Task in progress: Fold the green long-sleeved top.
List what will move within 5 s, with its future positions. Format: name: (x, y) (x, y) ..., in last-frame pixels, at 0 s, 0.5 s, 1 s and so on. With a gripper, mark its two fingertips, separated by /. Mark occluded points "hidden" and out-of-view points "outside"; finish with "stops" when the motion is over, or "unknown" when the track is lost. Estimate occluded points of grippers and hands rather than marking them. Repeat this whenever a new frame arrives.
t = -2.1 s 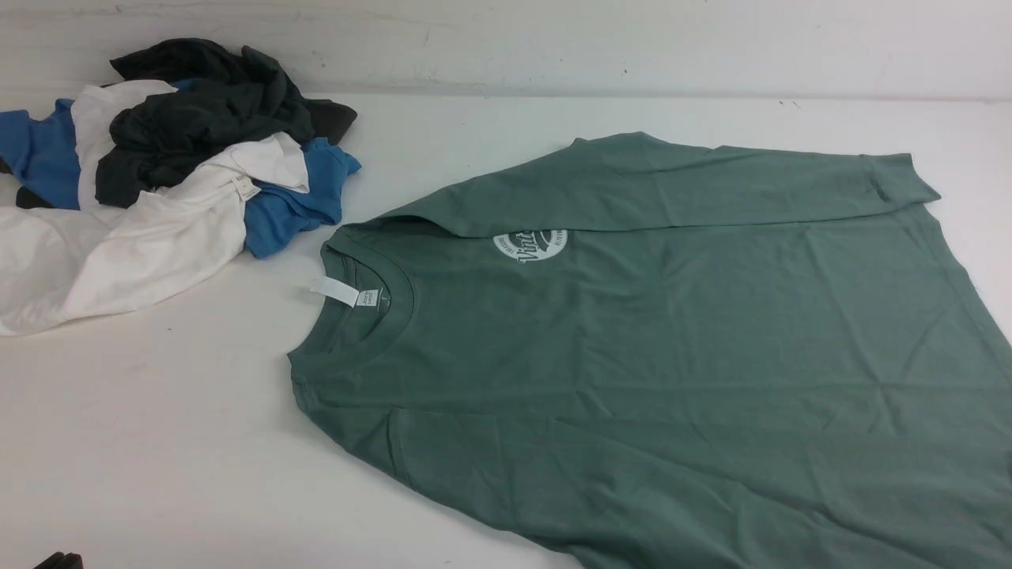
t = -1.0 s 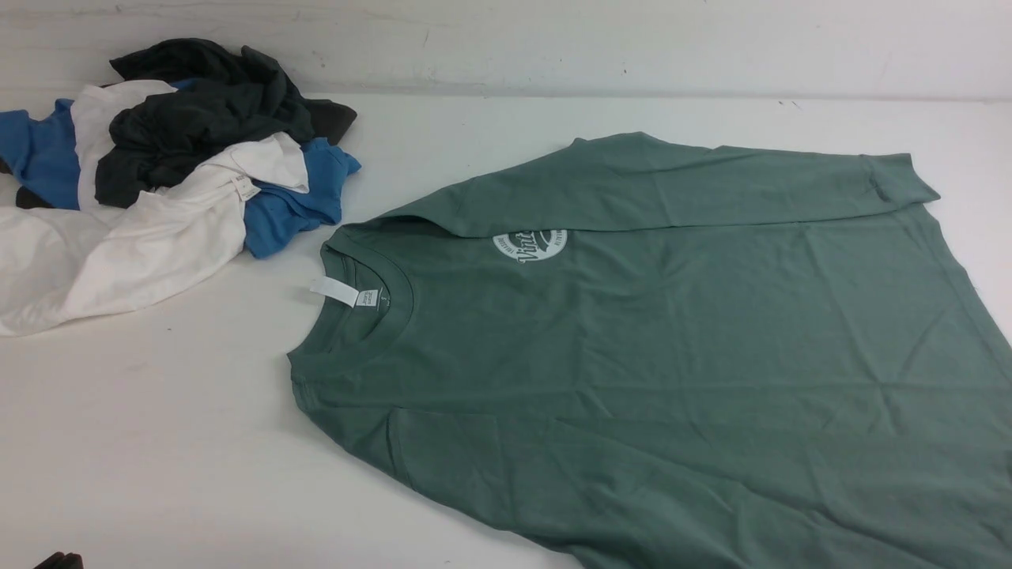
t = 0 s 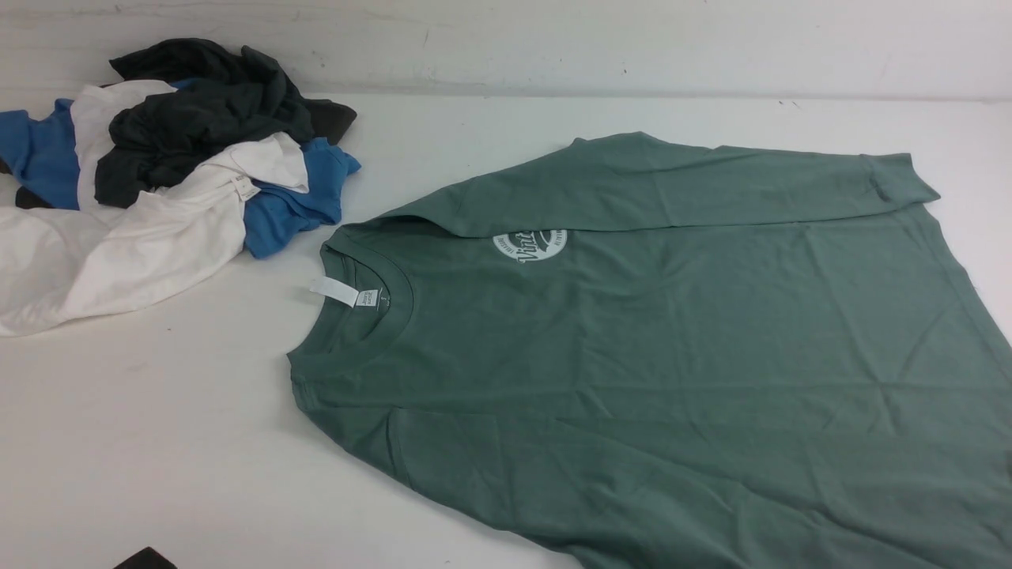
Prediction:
green long-sleeved top: (696, 354) (696, 354) (696, 354) (696, 354) (696, 354) (696, 354) (698, 346) (700, 337) (701, 333) stops
robot's left gripper: (156, 567)/(156, 567) outside (282, 562)/(282, 562) outside outside outside outside (326, 432)/(326, 432) (308, 429)/(308, 429) (304, 425)/(305, 425) (302, 414)/(302, 414)
robot's right gripper: outside outside outside outside outside outside outside (1010, 153)/outside (939, 188)/(993, 188) (913, 183)/(959, 193) (904, 181)/(928, 191)

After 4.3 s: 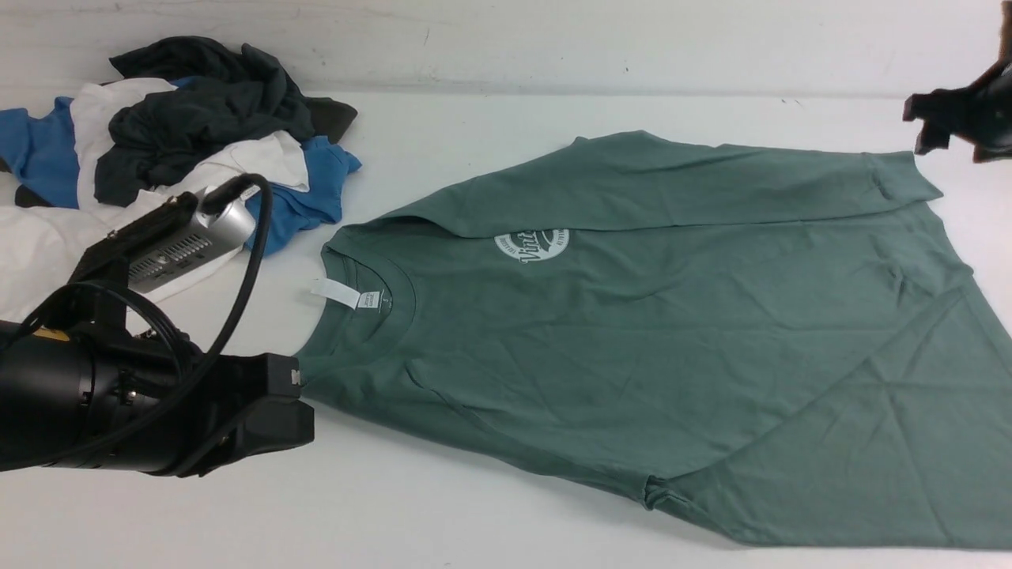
green long-sleeved top: (701, 333) (704, 330) (708, 327) (721, 323) (738, 319) (738, 319) (738, 319) (738, 319) (738, 321) stops
robot's right gripper: (925, 148)/(975, 155) (903, 182)/(942, 196) (922, 170)/(926, 172) (1003, 77)/(1009, 78) (975, 218)/(997, 219) (977, 180)/outside (1001, 199)/outside (999, 211)/(1000, 212) outside outside outside

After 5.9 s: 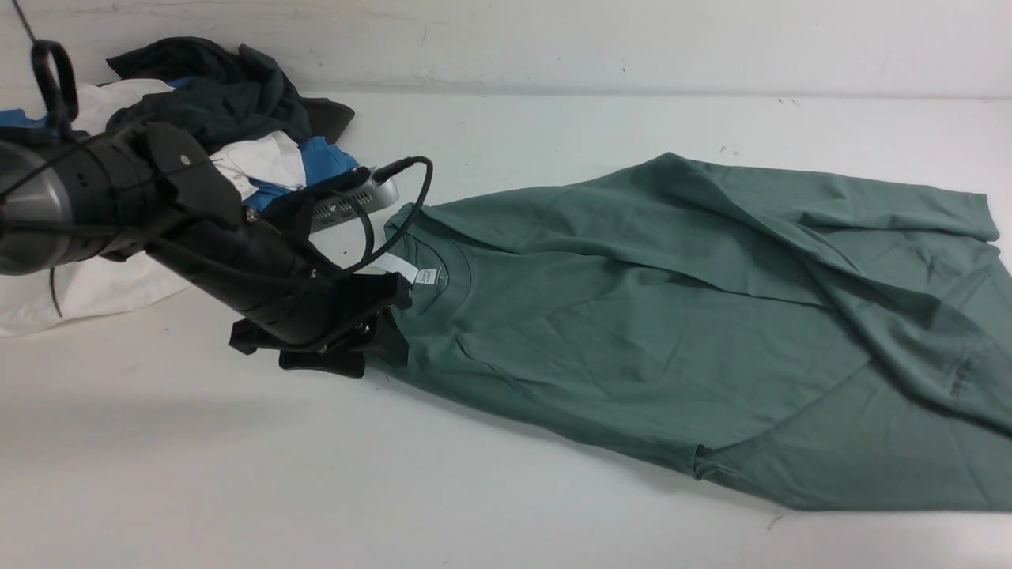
green long-sleeved top: (738, 329) (733, 329) (727, 330) (657, 357) (638, 365) (635, 366) (652, 386) (661, 395) (661, 395) (653, 401) (630, 422)
robot's left gripper: (371, 367)/(406, 358) (376, 392)/(410, 383) (380, 377)/(382, 377) (246, 389)/(248, 389) (229, 410)/(235, 410) (209, 399)/(241, 394) (301, 501)/(335, 503) (362, 497)/(397, 500) (382, 477)/(416, 476) (394, 485)/(408, 484) (344, 524)/(346, 524)
robot's right gripper: outside outside outside outside outside (989, 533)/outside outside outside outside outside outside

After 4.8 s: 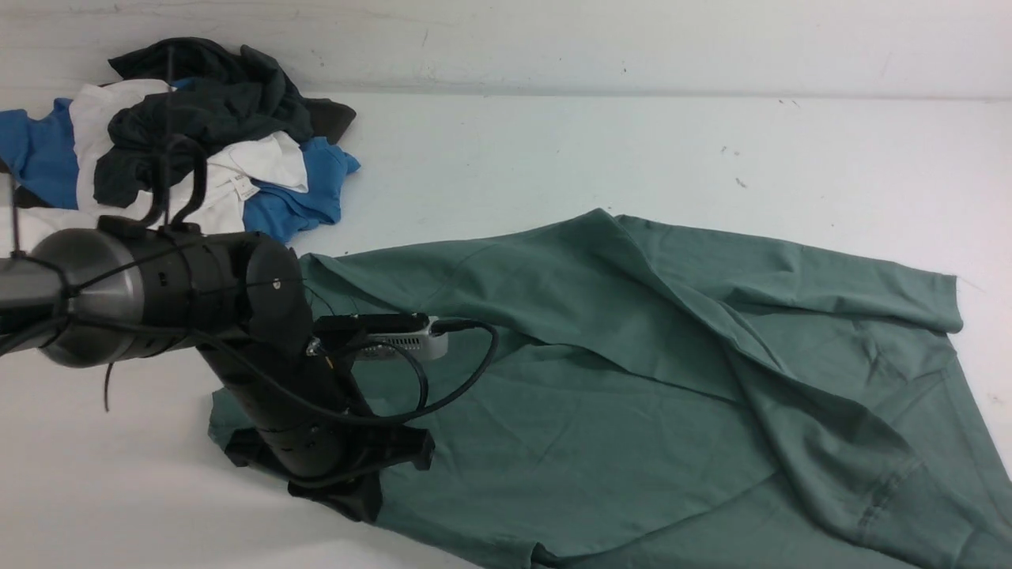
green long-sleeved top: (647, 406) (621, 412) (618, 368) (618, 346) (617, 340) (617, 340) (617, 340) (617, 340) (617, 340) (568, 342) (490, 347)
robot's left gripper: (371, 510)/(373, 511) (339, 473)/(341, 473) (397, 286)/(398, 286) (426, 271)/(429, 270) (351, 189)/(384, 181) (335, 257)/(335, 257) (291, 262)/(291, 262) (226, 321)/(271, 322) (227, 394)/(294, 392) (199, 364)/(204, 364) (263, 183)/(269, 183)
robot's right gripper: outside outside outside (935, 279)/(944, 282) (934, 207)/(984, 219) (783, 306)/(783, 306) (786, 199)/(786, 199) (812, 156)/(812, 156) (797, 155)/(798, 155) (892, 200)/(892, 200) outside

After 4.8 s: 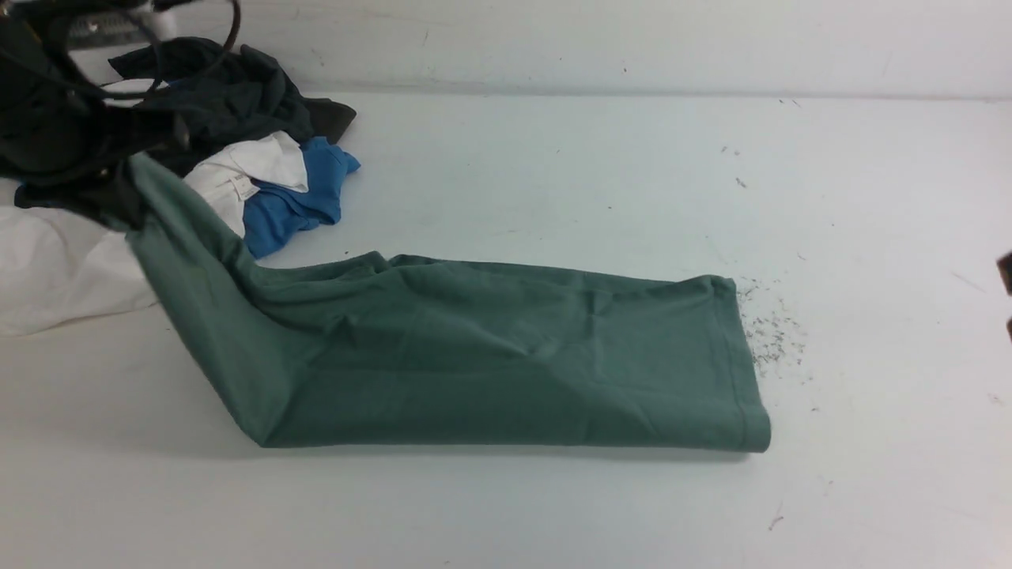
green long-sleeved top: (465, 346) (541, 348) (576, 357) stops
robot's left gripper: (127, 221)/(134, 220) (572, 232)/(578, 233) (683, 358)/(723, 368) (635, 119)/(685, 122) (644, 97)/(644, 97) (644, 103)/(644, 103) (575, 174)/(575, 174) (303, 344)/(303, 344) (171, 455)/(171, 455) (92, 433)/(92, 433) (59, 404)/(59, 404)

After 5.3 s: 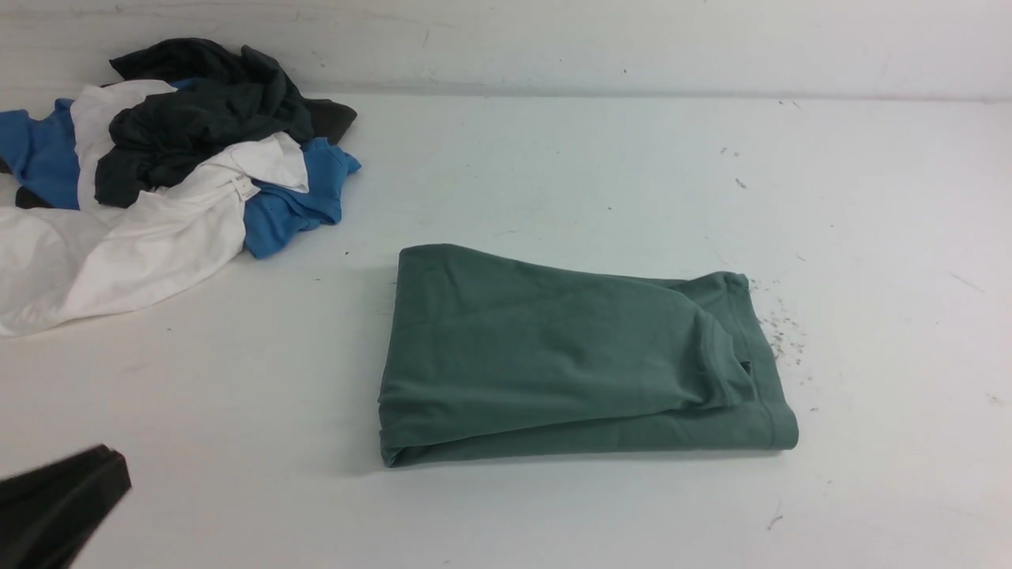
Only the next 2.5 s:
robot's left gripper: (114, 469)/(114, 469) outside outside stops

